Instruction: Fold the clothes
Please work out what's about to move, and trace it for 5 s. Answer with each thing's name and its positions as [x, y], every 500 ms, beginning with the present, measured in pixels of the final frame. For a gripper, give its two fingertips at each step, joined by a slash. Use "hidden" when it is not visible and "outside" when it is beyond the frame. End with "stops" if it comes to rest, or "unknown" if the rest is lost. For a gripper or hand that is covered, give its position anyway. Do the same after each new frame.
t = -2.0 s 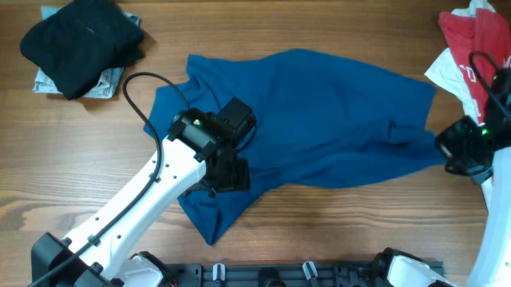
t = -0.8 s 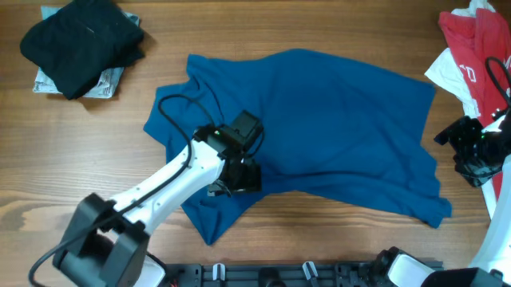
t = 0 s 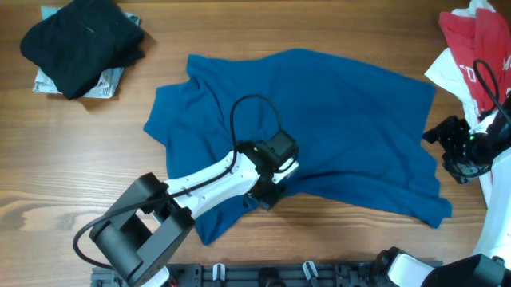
blue t-shirt: [295, 137] [293, 147] [293, 147] [294, 144] [294, 141] [295, 138] [300, 137] [304, 136] [283, 137] [274, 138] [274, 138]
robot's left gripper: [264, 192]/[274, 201] [231, 218]/[246, 228] [250, 181]/[287, 194] [251, 177]/[288, 189] [251, 177]/[288, 189] [243, 167]/[281, 175] [197, 142]/[234, 136] [196, 131]/[204, 129] [171, 141]/[171, 141] [173, 98]/[181, 94] [171, 94]/[171, 94]
robot's right gripper: [425, 136]/[444, 162] [422, 134]/[441, 162] [424, 109]/[424, 110] [422, 97]/[422, 97] [420, 82]/[420, 82] [432, 64]/[432, 64] [446, 39]/[463, 57] [374, 55]/[387, 61] [366, 56]/[381, 62] [351, 84]/[358, 87] [343, 113]/[346, 115]

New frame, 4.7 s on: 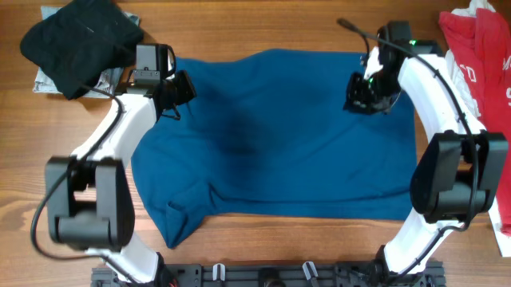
blue t-shirt: [274, 138] [274, 138] [268, 137] [263, 136] [263, 136] [266, 135] [276, 135] stops
robot's left gripper: [183, 89]/[187, 88] [159, 95]/[159, 95] [149, 83]/[149, 83] [177, 60]/[177, 60] [168, 69]/[168, 69] [154, 67]/[156, 67] [148, 21]/[186, 12] [114, 123]/[162, 106] [166, 213]/[202, 192] [193, 194]/[221, 178] [197, 185]/[210, 178]
robot's right gripper: [345, 108]/[349, 110] [343, 112]/[347, 114] [356, 70]/[357, 70] [370, 52]/[371, 53] [374, 61]/[376, 62] [399, 65]/[400, 65] [438, 18]/[473, 42] [420, 87]/[450, 116] [389, 158]/[422, 190] [381, 157]/[411, 187] [375, 194]/[398, 229]

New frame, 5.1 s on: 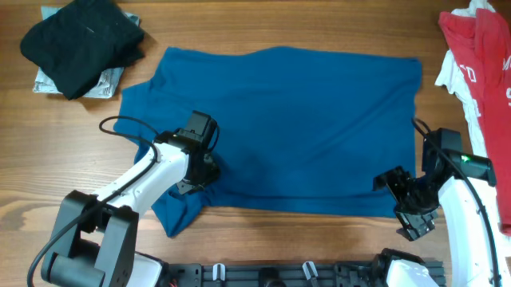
blue t-shirt: [274, 135] [274, 135] [274, 135] [274, 132] [272, 124] [271, 119] [271, 115] stops
robot's left gripper: [197, 185]/[208, 180] [195, 189]/[206, 184] [201, 186]/[201, 186] [194, 186]/[194, 186] [197, 137]/[197, 136] [204, 124]/[205, 124] [176, 116]/[204, 104] [146, 149]/[180, 141] [162, 151]/[191, 147] [171, 149]/[183, 147] [168, 124]/[168, 124]
robot's right gripper: [376, 193]/[397, 230] [393, 186]/[405, 224] [388, 204]/[391, 222] [394, 209]/[394, 210] [408, 184]/[409, 185] [400, 148]/[400, 150] [395, 133]/[406, 161] [364, 120]/[392, 145] [361, 126]/[390, 149] stops

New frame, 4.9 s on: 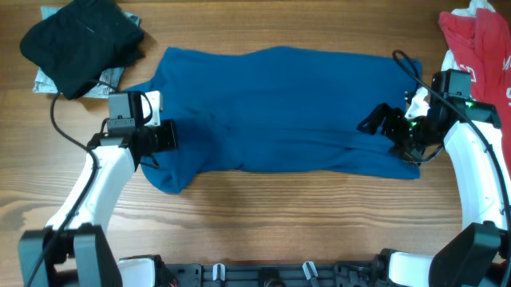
blue t-shirt: [272, 114] [277, 113] [274, 113] [271, 114] [267, 115] [267, 115] [267, 115] [267, 115] [267, 115] [273, 119] [288, 129]
robot's left gripper: [171, 134]/[172, 134] [145, 111]/[165, 109] [185, 154]/[185, 154] [162, 164]/[162, 164] [137, 167]/[137, 167] [169, 143]/[169, 143] [170, 135]/[170, 135] [150, 121]/[153, 120] [167, 155]/[174, 151] [171, 160]/[179, 155] [179, 183]/[190, 175]
robot's right gripper: [360, 128]/[389, 150] [359, 133]/[388, 156] [373, 158]/[373, 158] [372, 162]/[372, 163] [406, 166]/[406, 166] [379, 147]/[379, 147] [369, 147]/[369, 147] [405, 140]/[405, 141] [365, 162]/[368, 165] [372, 167]/[372, 167] [405, 182]/[405, 182]

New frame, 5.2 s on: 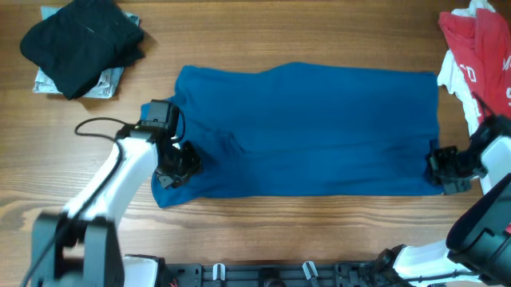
robot's left gripper: [189, 180]/[200, 172] [169, 73]/[189, 62] [162, 53]/[186, 44] [179, 67]/[197, 61] [184, 69]/[186, 68] [175, 88]/[198, 79] [187, 94]/[207, 87] [203, 92]/[203, 92] [188, 124]/[197, 122] [179, 118]/[211, 112] [182, 114]/[210, 109]
robot's right gripper: [425, 178]/[425, 178] [401, 81]/[419, 108] [395, 77]/[422, 101] [391, 79]/[418, 102] [393, 80]/[420, 102] [393, 82]/[419, 104] [386, 80]/[412, 102] [388, 80]/[415, 102] [403, 60]/[430, 81] [413, 56]/[438, 72] [414, 67]/[425, 73]

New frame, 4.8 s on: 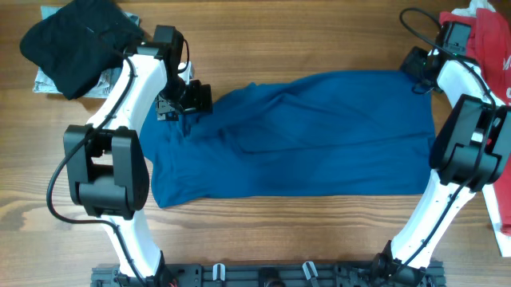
blue t-shirt: [293, 140] [293, 140] [292, 143] [291, 146] [289, 149] [289, 151] [289, 152] [288, 154] [286, 157] [285, 159] [284, 160]
robot's left gripper: [179, 118]/[211, 112] [186, 96]/[215, 90] [199, 117]/[215, 111] [204, 103]/[204, 103] [167, 119]/[170, 118] [183, 109]/[207, 103] [206, 120]/[206, 120] [171, 139]/[171, 139] [154, 162]/[155, 162] [154, 141]/[181, 131] [187, 128]/[216, 125]
robot's right gripper: [408, 63]/[432, 77] [419, 71]/[419, 72] [418, 73]/[419, 74] [421, 84]/[421, 84] [451, 93]/[451, 93] [445, 100]/[445, 100] [442, 102]/[442, 102] [443, 120]/[443, 120] [455, 137]/[455, 138] [435, 129]/[460, 161] [431, 126]/[456, 157]

